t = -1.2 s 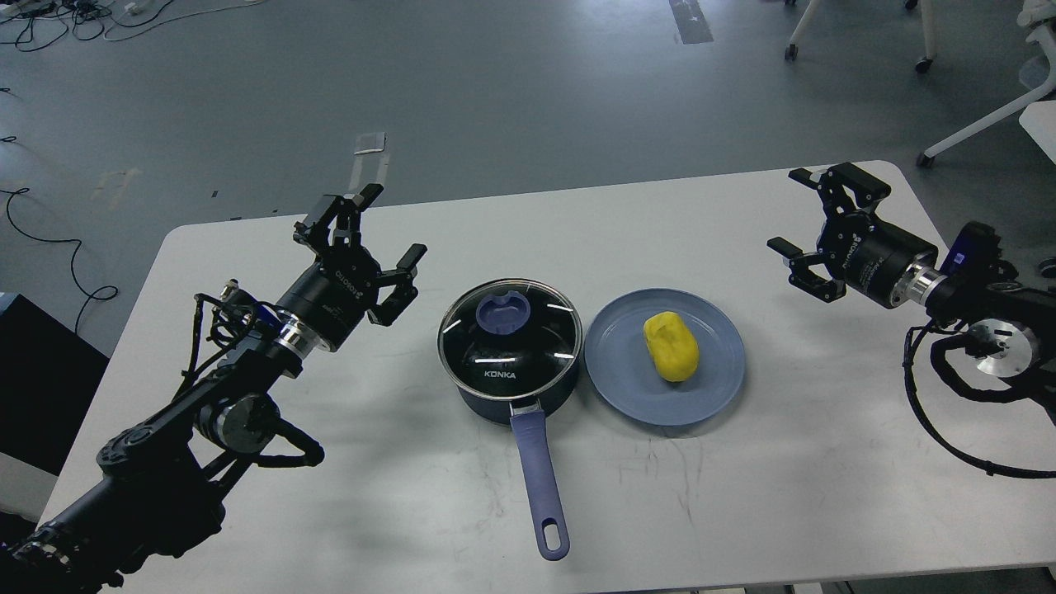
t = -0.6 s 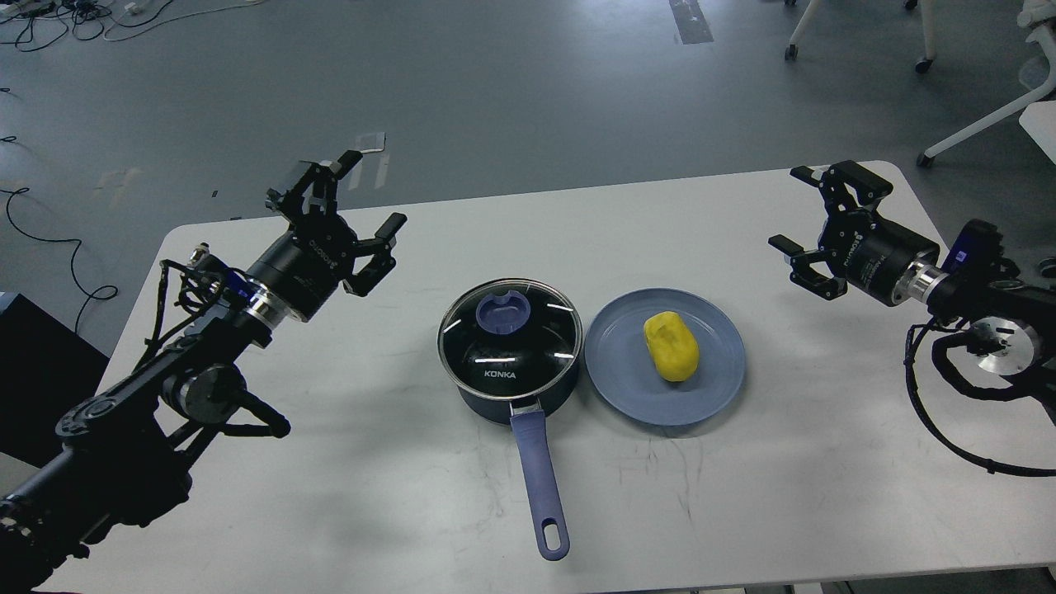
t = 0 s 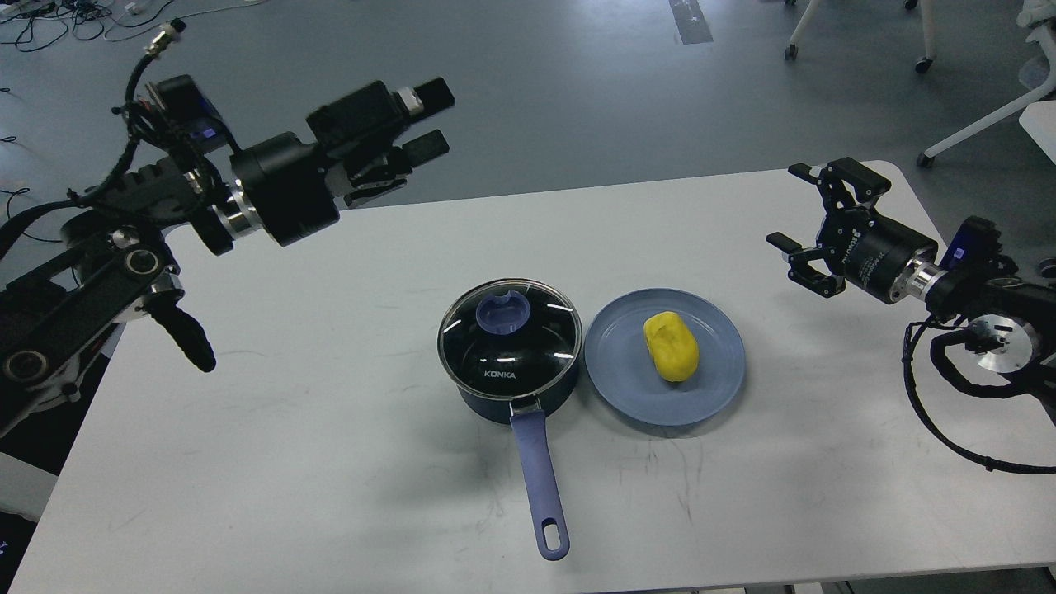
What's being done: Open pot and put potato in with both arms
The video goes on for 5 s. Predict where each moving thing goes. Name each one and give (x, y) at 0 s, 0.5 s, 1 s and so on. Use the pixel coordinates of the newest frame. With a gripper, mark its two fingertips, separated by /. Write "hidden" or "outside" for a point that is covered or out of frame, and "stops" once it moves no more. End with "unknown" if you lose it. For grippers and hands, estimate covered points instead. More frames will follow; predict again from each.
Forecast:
glass pot lid with blue knob: (510, 338) (510, 338) (510, 338) (510, 338) (510, 338) (500, 326) (425, 282) (300, 359) (292, 387) (301, 393) (307, 396)
robot's left gripper: (473, 116)/(463, 152) (528, 306)/(488, 263) (533, 330)/(494, 287) (534, 336)/(496, 294) (537, 343)/(502, 302) (539, 328)/(519, 304) (459, 259)/(437, 233) (328, 355)/(303, 332) (316, 376)/(286, 355) (328, 386)/(283, 358) (323, 199)/(294, 226)
robot's right gripper: (790, 170)/(768, 234) (790, 170)/(768, 235) (791, 175)/(769, 239) (791, 176)/(769, 240) (790, 175)/(768, 239) (791, 175)/(769, 239) (798, 173)/(775, 237) (796, 174)/(774, 238) (796, 175)/(774, 239) (799, 174)/(777, 239) (760, 162)/(768, 219)

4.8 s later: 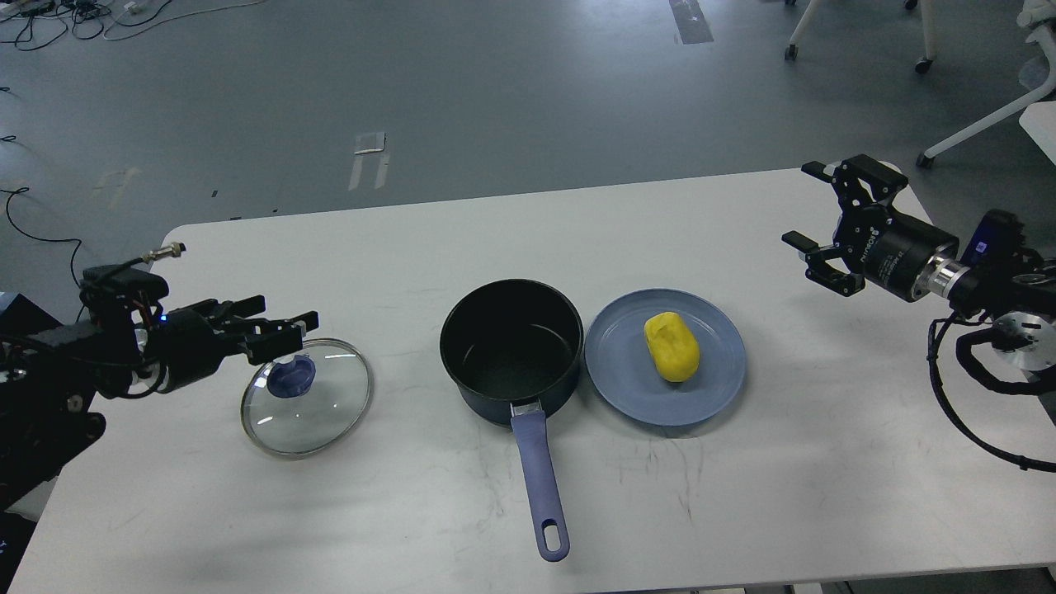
yellow potato: (672, 346) (672, 346) (672, 346) (672, 347) (665, 339) (610, 276) (540, 311) (529, 333) (520, 344) (514, 345) (507, 356)
robot's left gripper: (321, 293)/(275, 287) (305, 116)/(309, 174) (315, 113)/(321, 172) (318, 106)/(325, 165) (321, 106)/(328, 166) (324, 108)/(332, 168) (322, 100)/(332, 162) (323, 100)/(333, 162) (319, 93)/(331, 156) (328, 87)/(358, 156) (357, 132)/(399, 194)
robot's right gripper: (800, 163)/(784, 228) (700, 221)/(744, 232) (689, 326)/(733, 294) (658, 360)/(699, 329) (662, 357)/(671, 350) (587, 274)/(599, 265) (506, 323)/(522, 314) (503, 332)/(542, 310) (508, 279)/(557, 261) (620, 116)/(640, 169) (704, 128)/(689, 192)

